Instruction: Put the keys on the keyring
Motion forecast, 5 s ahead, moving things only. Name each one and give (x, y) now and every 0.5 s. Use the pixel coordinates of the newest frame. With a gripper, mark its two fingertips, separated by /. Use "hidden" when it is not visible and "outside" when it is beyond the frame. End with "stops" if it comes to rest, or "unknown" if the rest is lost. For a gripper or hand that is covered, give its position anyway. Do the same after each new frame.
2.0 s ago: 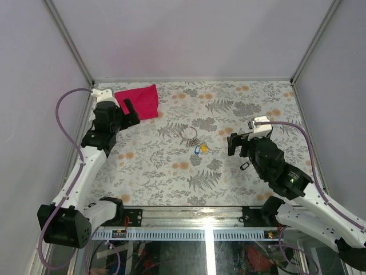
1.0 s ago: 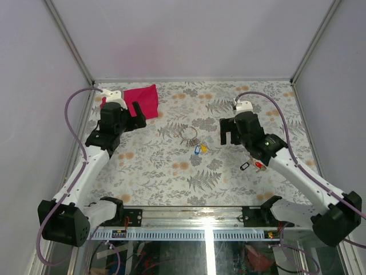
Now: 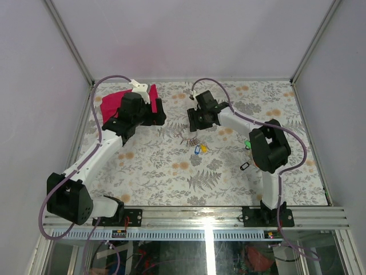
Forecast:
large metal keyring with clips: (189, 136) (189, 136) (189, 136) (186, 148) (185, 148) (185, 148) (185, 148) (185, 148) (185, 149) (185, 151) (183, 143)
key with yellow tag: (204, 148) (204, 148) (204, 148) (204, 148) (204, 148) (204, 148) (204, 148) (204, 148) (204, 148) (204, 148) (196, 147)
robot's left gripper: (146, 114)/(165, 115) (146, 116)/(163, 116) (147, 117)/(164, 116) (147, 117)/(164, 116) (148, 118)/(164, 118) (153, 121)/(169, 121) (168, 137)/(180, 139) (171, 144)/(179, 145) (173, 146)/(178, 146) (175, 146)/(176, 146) (175, 135)/(176, 136)
robot's right gripper: (191, 131)/(200, 129) (181, 137)/(189, 133) (178, 141)/(186, 137) (174, 156)/(183, 151) (185, 144)/(194, 139) (196, 156)/(205, 152) (205, 150)/(216, 147) (208, 153)/(219, 150) (209, 154)/(220, 151) (209, 153)/(220, 150) (211, 149)/(224, 145)

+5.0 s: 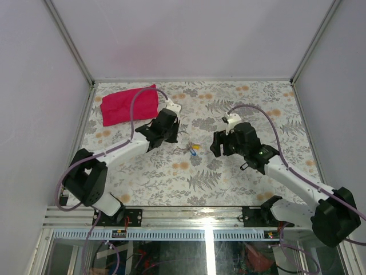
large metal keyring with clips: (183, 143) (188, 142) (194, 145) (196, 147) (197, 146) (201, 146) (202, 142) (204, 134) (201, 124) stops
key with blue tag: (193, 152) (192, 157) (197, 159) (198, 161) (199, 161) (201, 160) (202, 157) (201, 145) (200, 136) (202, 138) (202, 142)
key with yellow tag: (196, 147) (193, 155) (194, 157) (194, 161) (197, 160) (202, 158) (204, 156) (205, 145) (203, 136) (204, 138) (205, 142)
robot's left gripper: (176, 135)/(176, 135) (183, 135)/(184, 135) (191, 138)/(191, 139) (192, 138)/(193, 139) (191, 134)/(198, 141) (194, 129)/(201, 139) (203, 136)/(203, 137) (203, 126)/(203, 127) (198, 115)/(199, 116) stops
robot's right gripper: (211, 148)/(224, 143) (204, 144)/(214, 137) (196, 147)/(204, 140) (196, 143)/(197, 142) (201, 141)/(201, 141) (203, 144)/(203, 144) (202, 141)/(202, 141) (212, 136)/(219, 123) (215, 136)/(222, 126) (211, 135)/(215, 127) (208, 135)/(211, 129)

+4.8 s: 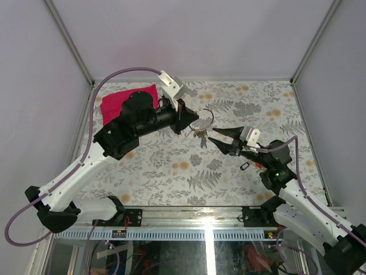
large metal keyring with clips: (201, 121) (202, 121) (202, 121) (202, 121) (202, 121) (202, 122) (202, 122) (203, 123) (203, 125) (215, 135) (222, 143)
key with blue tag: (202, 143) (202, 141) (201, 140) (202, 140) (201, 141) (202, 142) (203, 142) (204, 142) (204, 144) (219, 154) (219, 158)
key with yellow tag: (205, 143) (205, 141) (205, 139) (205, 139) (204, 141) (205, 142) (206, 142) (207, 142) (208, 144) (222, 155) (219, 159)
robot's left gripper: (198, 114)/(199, 115) (199, 114)/(200, 115) (199, 114)/(200, 115) (199, 114)/(200, 115) (199, 114)/(200, 115) (199, 115)/(200, 115) (200, 115)/(201, 116) (199, 114)/(200, 115) (199, 116)/(200, 117) (196, 118)/(198, 120) (194, 120)/(203, 128)
robot's right gripper: (209, 137)/(213, 129) (207, 135)/(210, 128) (207, 133)/(209, 129) (208, 131)/(210, 127) (205, 131)/(208, 126) (205, 129)/(207, 125) (205, 128)/(207, 124) (209, 124)/(210, 124) (213, 127)/(213, 127) (218, 132)/(218, 132) (222, 141)/(222, 141)

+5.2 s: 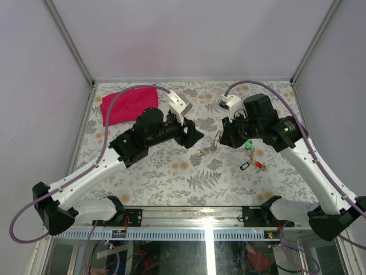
large metal keyring with clips: (216, 142) (214, 138) (218, 145) (218, 148) (220, 151) hidden (220, 149) (218, 145) (218, 144) stops
key with blue tag: (204, 152) hidden (217, 156) (216, 163) (216, 162) hidden (216, 160) (213, 157) (213, 156) stops
key with yellow tag: (201, 154) hidden (220, 157) (212, 159) (215, 163) hidden (217, 160) (214, 157) stops
robot's left gripper: (194, 123)/(204, 134) (206, 132)/(215, 145) (211, 137)/(218, 146) (210, 131)/(217, 139) (216, 135)/(222, 143) (222, 141)/(223, 142) (222, 140)/(223, 141) (221, 139)/(222, 140) (220, 137)/(221, 138) stops

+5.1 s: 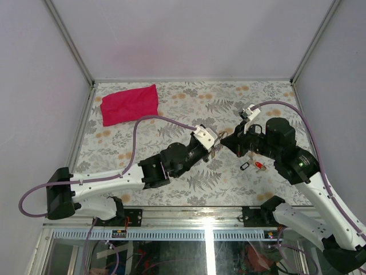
large metal keyring with clips: (219, 142) (219, 141) (217, 140) (210, 139) (201, 142) stops
key with blue tag: (212, 154) (213, 155) (212, 155) (206, 154) (195, 158) (194, 159) (195, 160) stops
key with yellow tag: (213, 154) (214, 155) (213, 155) (207, 154) (196, 159) (195, 160) (196, 161) stops
robot's left gripper: (219, 135)/(219, 136) (218, 134)/(219, 135) (217, 133)/(218, 134) (210, 133)/(211, 134) (201, 137)/(202, 138) (200, 136)/(201, 137) (202, 137)/(202, 138) stops
robot's right gripper: (221, 141)/(221, 141) (225, 139)/(225, 139) (227, 136)/(228, 135) (227, 142)/(232, 137) (219, 144)/(224, 137) (213, 144)/(216, 137) (208, 143)/(212, 136) (208, 141)/(211, 134) (207, 148)/(210, 140) (207, 146)/(210, 138) (208, 145)/(211, 137)

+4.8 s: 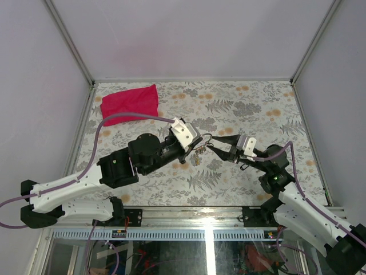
large metal keyring with clips: (202, 143) (202, 146) (203, 152) (204, 153) (205, 154) (206, 150) (207, 145) (212, 147) (214, 146) (217, 146) (215, 148)
key with blue tag: (197, 160) (196, 164) (197, 169) (197, 171) (197, 170) (199, 166) (201, 162) (210, 169) (211, 163) (215, 156) (213, 165)
key with yellow tag: (198, 160) (197, 164) (198, 169) (198, 171) (198, 170) (200, 166) (202, 162) (211, 169) (212, 163) (216, 156) (217, 166)
robot's left gripper: (202, 137)/(203, 138) (203, 139)/(203, 140) (205, 145)/(206, 147) (205, 146)/(206, 147) (207, 146)/(207, 147) (207, 146)/(208, 147) (207, 139)/(207, 140) (204, 136)/(209, 145) (197, 131)/(208, 147) (199, 134)/(210, 150) (201, 136)/(211, 155)
robot's right gripper: (207, 145)/(210, 137) (211, 150)/(215, 141) (207, 153)/(209, 144) (207, 157)/(208, 147) (207, 156)/(209, 148) (209, 153)/(209, 151) (216, 146)/(216, 145) (224, 147)/(224, 147) (223, 152)/(223, 151) stops

